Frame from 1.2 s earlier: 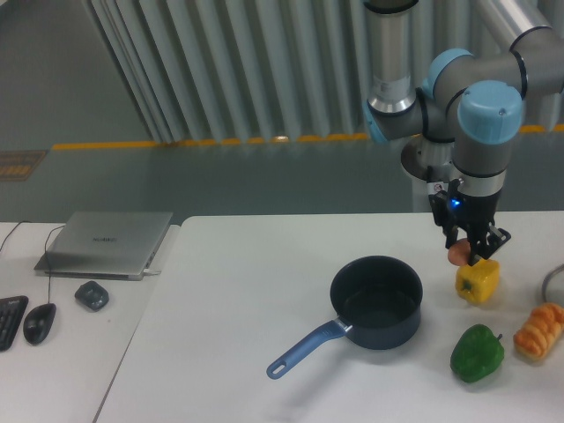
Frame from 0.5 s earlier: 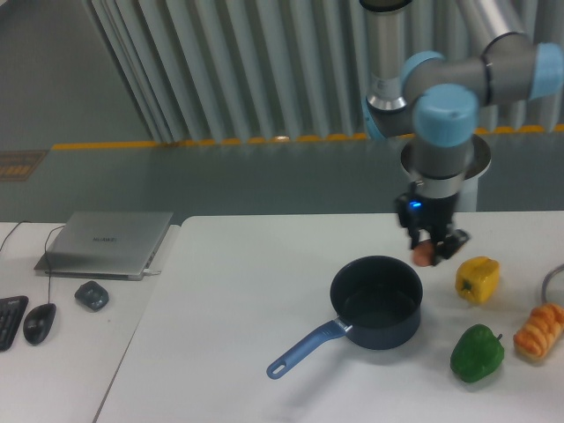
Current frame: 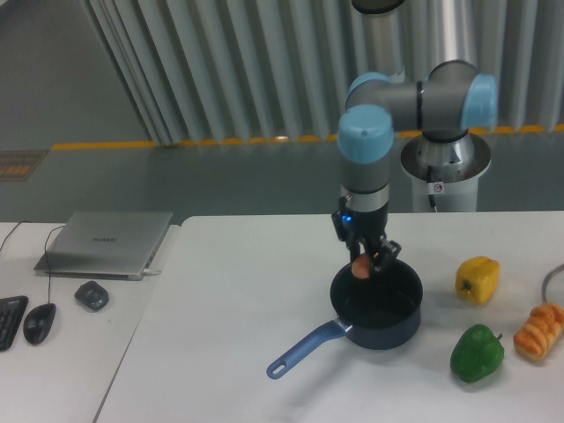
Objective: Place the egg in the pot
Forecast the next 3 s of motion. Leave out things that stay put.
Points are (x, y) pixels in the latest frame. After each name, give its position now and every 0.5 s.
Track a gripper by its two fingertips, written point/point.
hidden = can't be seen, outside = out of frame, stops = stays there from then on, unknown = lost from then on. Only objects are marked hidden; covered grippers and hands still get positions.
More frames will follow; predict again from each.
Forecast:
brown egg: (361, 267) (362, 276) (362, 286) (364, 292) (372, 297) (382, 308) (390, 312)
gripper: (174, 230)/(165, 224) (160, 245)/(151, 239) (175, 249)/(166, 243) (181, 253)/(168, 244) (190, 254)/(170, 240) (198, 255)/(170, 236) (198, 262)/(165, 236)

